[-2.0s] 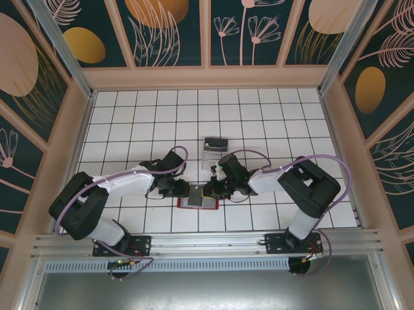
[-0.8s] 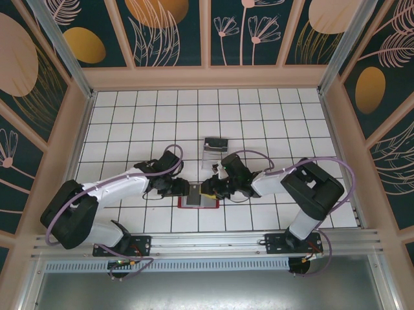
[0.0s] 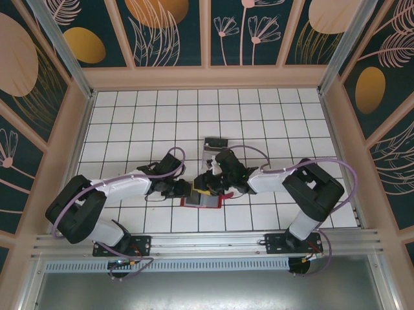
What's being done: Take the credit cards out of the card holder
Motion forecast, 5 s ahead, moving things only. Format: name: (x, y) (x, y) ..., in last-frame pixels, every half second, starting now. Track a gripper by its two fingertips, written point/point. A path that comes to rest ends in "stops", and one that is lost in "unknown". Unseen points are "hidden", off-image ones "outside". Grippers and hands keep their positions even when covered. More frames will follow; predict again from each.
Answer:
robot's left gripper: (182, 194)/(188, 193) (184, 194)/(189, 193) (184, 194)/(189, 193) (184, 194)/(189, 193) (184, 194)/(189, 193) (184, 194)/(189, 193) (182, 195)/(188, 194) (174, 192)/(181, 191) stops

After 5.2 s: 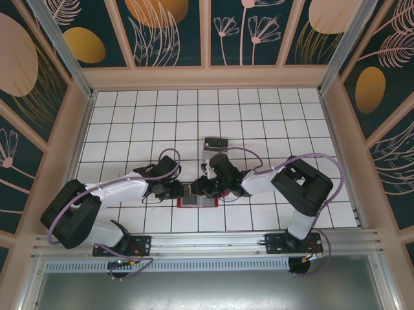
black credit card: (189, 194) (190, 194) (190, 194) (191, 193) (196, 192) (205, 189) (212, 182) (214, 164) (218, 154) (216, 147) (215, 145)
robot's left gripper: (175, 194)/(181, 194) (175, 194)/(181, 194) (175, 194)/(181, 194) (175, 194)/(181, 194) (175, 194)/(181, 194) (175, 194)/(181, 194) (175, 193)/(182, 192) (175, 188)/(183, 188) (175, 180)/(183, 179) (176, 175)/(185, 174) (176, 173)/(186, 172)
robot's right gripper: (190, 192)/(195, 193) (191, 191)/(195, 193) (193, 193)/(196, 193) (196, 193)/(198, 194) (200, 193)/(200, 194) (209, 196)/(209, 196) (215, 182)/(215, 182) (219, 168)/(219, 167) (223, 152)/(223, 152) (220, 138)/(220, 138) (221, 140)/(221, 140)

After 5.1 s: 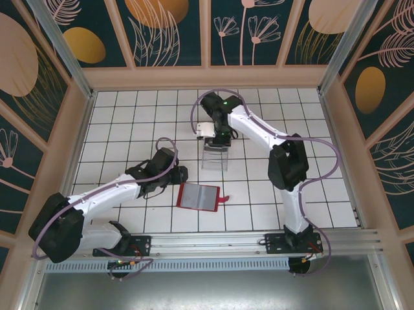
robot's left gripper: (176, 174)/(185, 173) (173, 174)/(183, 174) (172, 173)/(182, 173) (172, 173)/(182, 173) (172, 174)/(182, 173) (172, 174)/(182, 173) (172, 174)/(182, 173) (172, 174)/(182, 173) (185, 188)/(194, 188) (186, 194)/(196, 194) (190, 195)/(199, 195)
robot's right gripper: (221, 141)/(221, 141) (219, 142)/(219, 142) (217, 138)/(217, 137) (216, 141)/(216, 141) (215, 141)/(216, 136) (217, 132)/(217, 126) (217, 132)/(217, 126) (213, 124)/(215, 118) (216, 136)/(220, 135) (218, 153)/(222, 152) (216, 157)/(221, 157)

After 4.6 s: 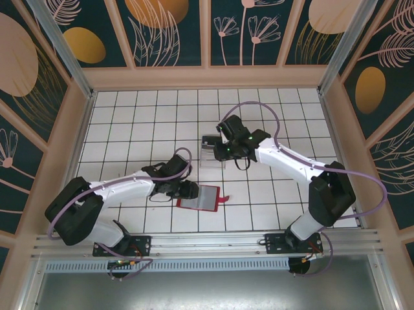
robot's left gripper: (186, 194)/(196, 194) (191, 195)/(200, 195) (196, 196)/(201, 196) (198, 197)/(200, 197) (198, 197)/(200, 197) (190, 194)/(193, 194) (192, 196)/(195, 195) (199, 194)/(203, 193) (204, 192)/(209, 192) (183, 187)/(187, 186) (181, 195)/(185, 195)
robot's right gripper: (218, 153)/(222, 152) (215, 159)/(220, 159) (212, 180)/(216, 180) (203, 190)/(207, 191) (204, 192)/(205, 192) (205, 193)/(206, 193) (204, 193)/(206, 193) (213, 179)/(220, 181) (219, 177)/(224, 179) (203, 196)/(208, 197) (210, 194)/(215, 196)

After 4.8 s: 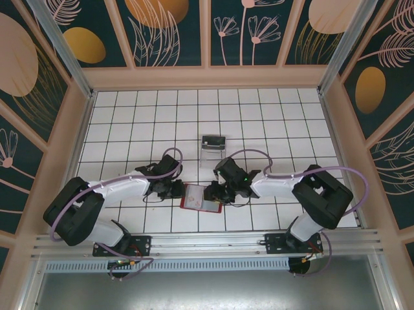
white patterned credit card: (195, 197) (198, 197) (199, 196) (200, 196) (200, 195) (201, 195) stops
robot's left gripper: (179, 194)/(183, 194) (182, 191)/(188, 190) (188, 195)/(195, 194) stops
robot's right gripper: (205, 198)/(211, 200) (209, 192)/(214, 193) (203, 191)/(207, 192) (203, 192)/(207, 193) (204, 192)/(208, 193) (205, 191)/(209, 192) (205, 192)/(209, 193) (202, 191)/(206, 192) (200, 189)/(203, 191) (200, 189)/(203, 190) (203, 190)/(205, 191)

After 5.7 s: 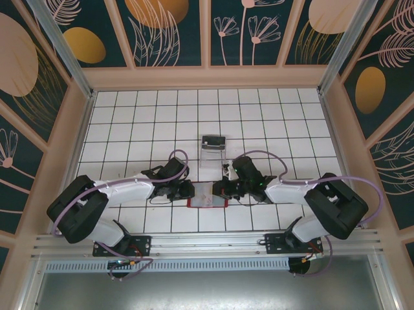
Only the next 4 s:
white patterned credit card: (208, 193) (219, 185) (217, 167) (215, 154) stops
robot's left gripper: (190, 194)/(193, 194) (187, 194)/(191, 194) (186, 191)/(191, 190) (186, 189)/(191, 189) (186, 189)/(190, 189) (185, 190)/(190, 190) (185, 190)/(190, 190) (185, 187)/(189, 187) (173, 181)/(178, 180)
robot's right gripper: (211, 192)/(212, 192) (221, 184)/(222, 185) (219, 160)/(219, 160) (220, 152)/(220, 151) (214, 148)/(215, 148) (215, 157)/(215, 155) (215, 146)/(216, 141) (209, 148)/(213, 145) (195, 181)/(200, 179)

